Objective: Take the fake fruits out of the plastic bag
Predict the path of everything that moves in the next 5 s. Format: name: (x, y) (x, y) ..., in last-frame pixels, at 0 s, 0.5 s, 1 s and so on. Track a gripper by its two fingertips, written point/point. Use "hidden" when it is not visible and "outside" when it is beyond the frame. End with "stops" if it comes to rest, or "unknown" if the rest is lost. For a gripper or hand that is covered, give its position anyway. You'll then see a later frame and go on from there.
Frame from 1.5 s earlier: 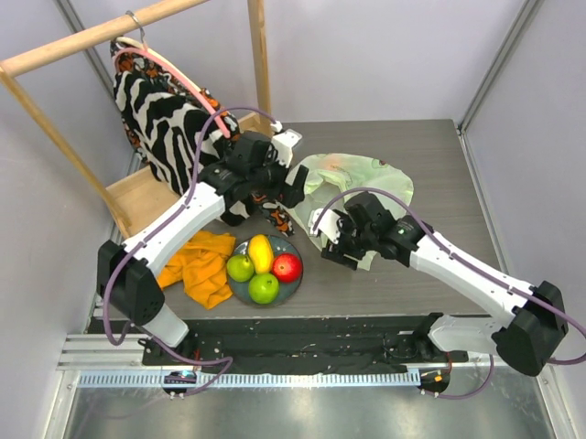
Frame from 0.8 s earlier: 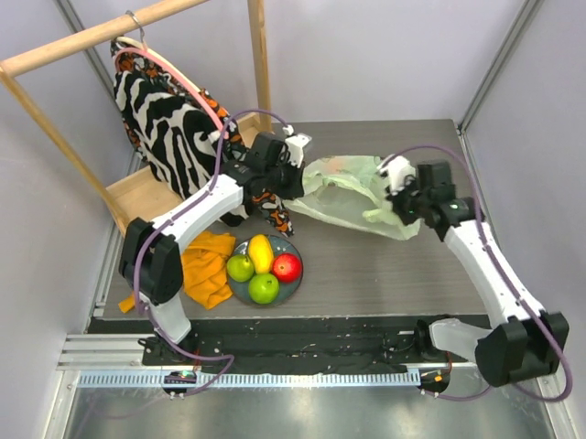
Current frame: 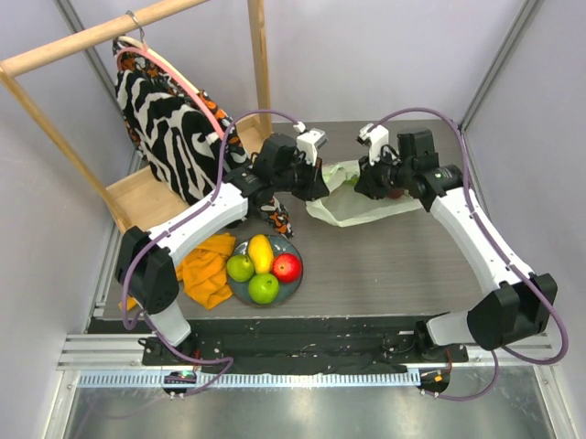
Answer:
pale green plastic bag: (363, 192) (359, 195) (356, 197) (341, 191) (328, 183) (326, 181) (326, 183) (326, 183) (325, 182) (323, 186) (322, 187)
robot's left gripper: (328, 192)/(328, 192) (326, 191)/(326, 191) (314, 198)/(314, 198) (314, 199)/(314, 199) (314, 199)/(314, 199) (307, 194)/(308, 194) (307, 193)/(307, 193) (300, 186)/(301, 186) (295, 197)/(296, 198) (287, 215)/(288, 216) (287, 212)/(287, 212)
robot's right gripper: (356, 188)/(358, 186) (361, 218)/(361, 217) (327, 192)/(346, 185) (308, 175)/(330, 172) (283, 173)/(301, 173) (276, 177)/(295, 176) (275, 176)/(285, 176) (327, 162)/(332, 162) (328, 184)/(335, 181) (304, 194)/(322, 188) (306, 192)/(317, 189)

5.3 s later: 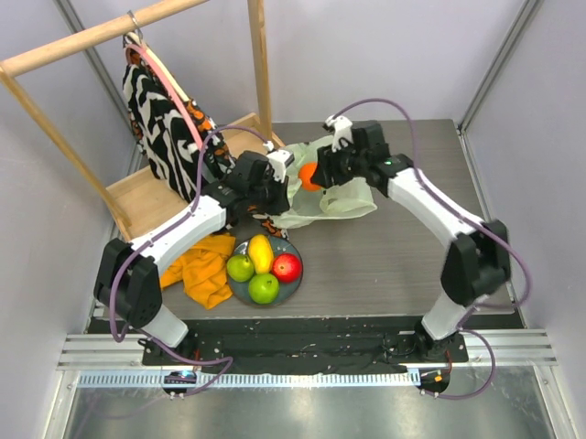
pale green plastic bag: (322, 185) (321, 182) (316, 177) (318, 179) (321, 181) (324, 188) (328, 191) (335, 191) (355, 189) (354, 199) (353, 204)
fake orange: (310, 177) (311, 236) (285, 240) (283, 243) stops
robot's left gripper: (288, 206)/(288, 206) (279, 186)/(301, 194) (272, 165)/(295, 171) (263, 165)/(287, 170) (276, 167)/(295, 171) (293, 191)/(293, 191) (287, 202)/(287, 202) (288, 203)/(288, 203) (303, 202)/(303, 202) (322, 177)/(323, 177) (317, 181)/(326, 186)
robot's right gripper: (313, 181)/(324, 175) (319, 239)/(321, 226) (292, 240)/(293, 228) (285, 241)/(286, 230) (306, 234)/(310, 212) (317, 189)/(327, 179) (328, 224)/(342, 204) (356, 193)/(356, 193) (415, 154)/(415, 154) (376, 153)/(399, 143) (349, 190)/(353, 187)

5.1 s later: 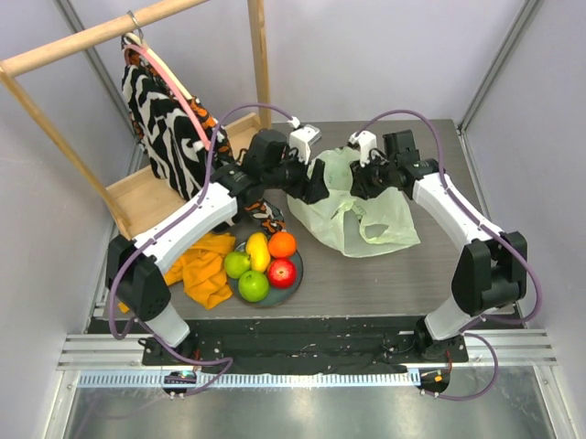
pale green plastic bag: (353, 205) (354, 205) (357, 203) (359, 200) (354, 194) (355, 191) (360, 195) (360, 191) (352, 189) (339, 186) (332, 181)
bunch of fake green grapes: hidden hidden hidden hidden hidden (345, 178) hidden hidden (338, 181) (335, 179) (333, 177)
robot's left gripper: (312, 183)/(329, 194) (340, 205)/(359, 225) (331, 206)/(331, 206) (331, 184)/(331, 184) (326, 185)/(326, 185) (319, 215)/(319, 215) (322, 213)/(322, 213) (325, 206)/(325, 206) (314, 206)/(314, 206) (308, 228)/(308, 228) (307, 232)/(307, 232)
robot's right gripper: (351, 192)/(355, 189) (371, 169)/(382, 164) (366, 193)/(376, 188) (335, 208)/(341, 204) (333, 197)/(346, 192) (362, 171)/(383, 166) (348, 188)/(361, 181) (333, 207)/(347, 203) (344, 173)/(369, 167) (344, 176)/(368, 167) (342, 159)/(355, 153)

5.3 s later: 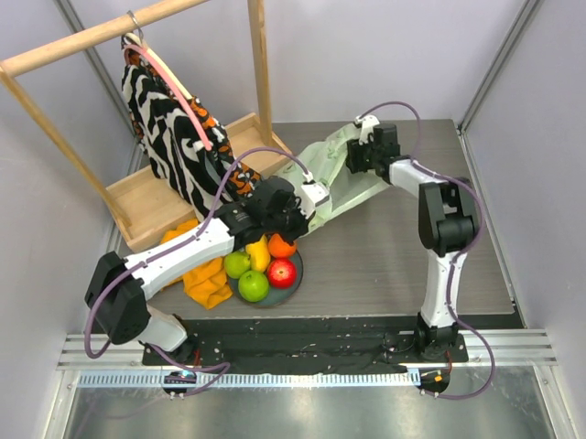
pale green plastic bag: (332, 177) (352, 183) (341, 180) (344, 195) (343, 195) (341, 197) (342, 196) (343, 195) (345, 190) stops
dark purple fake plum: hidden (345, 177) (314, 219) (271, 246) (261, 257) stops
robot's left gripper: (307, 231)/(307, 231) (318, 189)/(318, 189) (291, 132)/(317, 141) (269, 128)/(298, 137) (266, 131)/(297, 140) (285, 155)/(310, 167) (289, 184)/(315, 199) (298, 195)/(299, 195) (321, 185)/(321, 185) (329, 194)/(329, 194) (325, 199)/(325, 199)
robot's right gripper: (349, 163)/(363, 159) (344, 188)/(355, 180) (313, 236)/(316, 219) (275, 255)/(273, 239) (285, 253)/(282, 227) (337, 209)/(343, 197) (343, 198)/(354, 190) (340, 198)/(351, 192) (340, 190)/(352, 185) (325, 183)/(345, 180) (334, 182)/(334, 182)

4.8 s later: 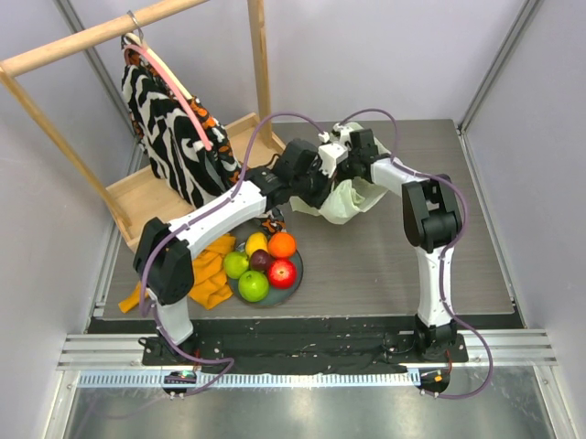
pale green plastic bag: (345, 182) (353, 201) (352, 208) (351, 216) (353, 222) (357, 217) (368, 207) (360, 205) (328, 224) (331, 226) (333, 226)
bunch of fake green grapes: hidden (353, 204) (353, 215) (353, 227) (355, 235) (362, 225) (363, 194) (334, 206) (354, 213) (309, 226) (273, 237)
robot's left gripper: (330, 199)/(330, 199) (316, 201)/(316, 202) (314, 202)/(314, 202) (318, 204)/(318, 204) (318, 202)/(318, 202) (321, 189)/(321, 189) (311, 158)/(335, 171) (279, 107)/(315, 124) (202, 95)/(246, 115) (120, 128)/(168, 130) (91, 152)/(142, 149)
robot's right gripper: (329, 177)/(330, 177) (345, 189)/(345, 189) (344, 214)/(354, 208) (347, 220)/(357, 208) (351, 238)/(357, 226) (359, 220)/(359, 220) (359, 184)/(359, 184) (335, 187)/(335, 187) (355, 200)/(355, 200) (321, 199)/(321, 199) (271, 226)/(271, 226)

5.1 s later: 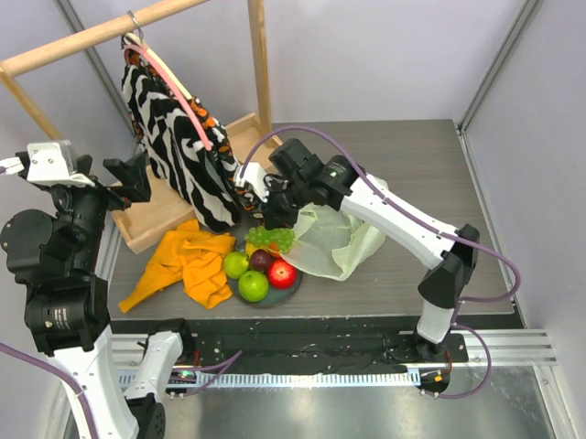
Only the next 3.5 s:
pale green plastic bag: (333, 226) (335, 224) (337, 223) (334, 222) (346, 210) (353, 209) (383, 204) (388, 203)
robot's left gripper: (93, 153)/(143, 150) (101, 165)/(148, 161) (108, 165)/(153, 161) (120, 160)/(162, 157) (149, 164)/(185, 168) (194, 183)/(221, 197) (202, 182)/(228, 197) (157, 145)/(194, 154)
robot's right gripper: (267, 227)/(267, 227) (263, 237)/(263, 237) (268, 253)/(274, 238) (341, 217)/(349, 208) (381, 195)/(388, 189) (396, 195)/(404, 189) (407, 190)/(424, 178) (398, 108)/(437, 104)

